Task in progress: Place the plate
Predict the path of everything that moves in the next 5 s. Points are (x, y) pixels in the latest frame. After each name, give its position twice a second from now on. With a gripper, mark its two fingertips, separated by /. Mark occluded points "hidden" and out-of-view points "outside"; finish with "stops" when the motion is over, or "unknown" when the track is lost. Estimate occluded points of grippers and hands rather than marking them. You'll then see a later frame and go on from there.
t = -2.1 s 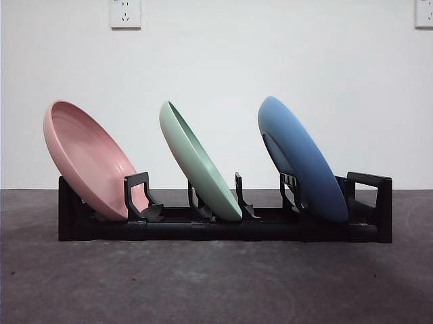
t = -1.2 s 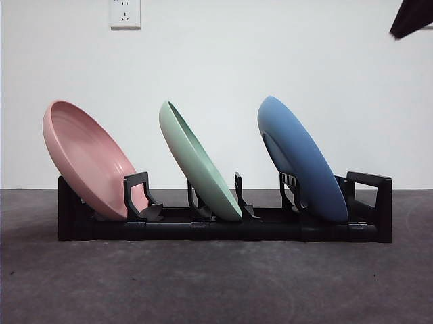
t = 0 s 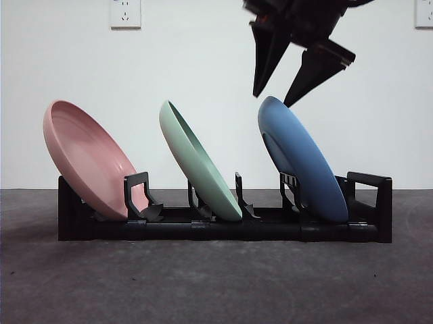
blue plate: (302, 159) (299, 156) (298, 80) (336, 36) (387, 86) (272, 207) (220, 268) (220, 275) stops
pink plate: (95, 161) (95, 161) (95, 161) (95, 161) (95, 161) (95, 161) (95, 161) (95, 161) (95, 161) (94, 160) (89, 153)
left gripper: outside outside outside outside outside outside outside outside (3, 67)/(52, 63) (39, 125)/(69, 120) (43, 117)/(56, 117)
right gripper: (256, 97)/(286, 107) (259, 114)/(268, 112) (262, 47)/(272, 45) outside outside (264, 222)/(277, 211) (183, 280)/(194, 256) (139, 242)/(156, 211) outside outside outside

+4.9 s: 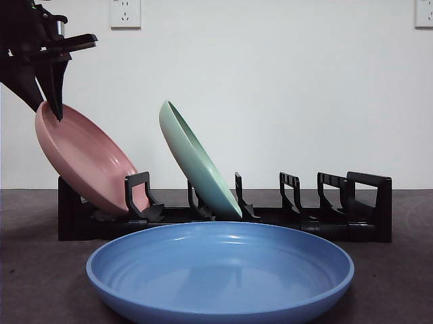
blue plate: (220, 275) (220, 275) (220, 275) (220, 275) (220, 275) (220, 275) (220, 275) (220, 276) (210, 278) (181, 281) (181, 281)
pink plate: (91, 159) (73, 109) (56, 71) (65, 61) (67, 120) (144, 177) (207, 231) (230, 256) (209, 262) (177, 266) (178, 267)
left gripper: (46, 122)/(60, 122) (18, 82)/(29, 83) (0, 43)/(3, 42) (0, 23)/(4, 19) outside (45, 172)/(61, 165) (83, 217)/(99, 212) (101, 245)/(130, 236) (81, 250)/(140, 232) (49, 233)/(135, 206) (25, 175)/(102, 157)

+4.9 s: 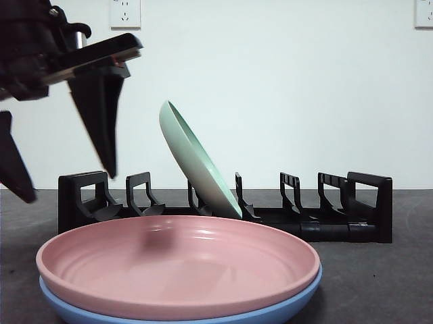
green plate: (200, 161) (200, 161) (200, 161) (200, 161) (199, 163) (191, 141) (184, 90) (193, 87) (195, 135) (183, 208) (183, 256)
left gripper: (32, 202)/(113, 178) (7, 111)/(75, 107) outside outside outside outside outside outside outside outside outside
right gripper: outside outside outside (152, 86)/(175, 95) (154, 115)/(169, 113) (149, 94)/(161, 92) (139, 44)/(150, 42) (143, 49)/(154, 45) (141, 110)/(155, 103) (127, 211)/(142, 199) (49, 274)/(111, 245)

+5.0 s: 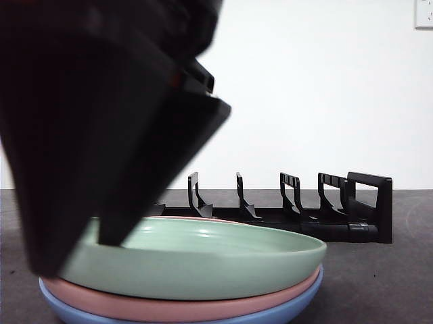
right gripper: (45, 275)/(110, 246) (235, 65)/(262, 71) (315, 61)/(321, 65) (313, 59)/(318, 63) (312, 59)/(318, 63) (312, 59)/(318, 63) (322, 49)/(328, 53) outside outside outside outside

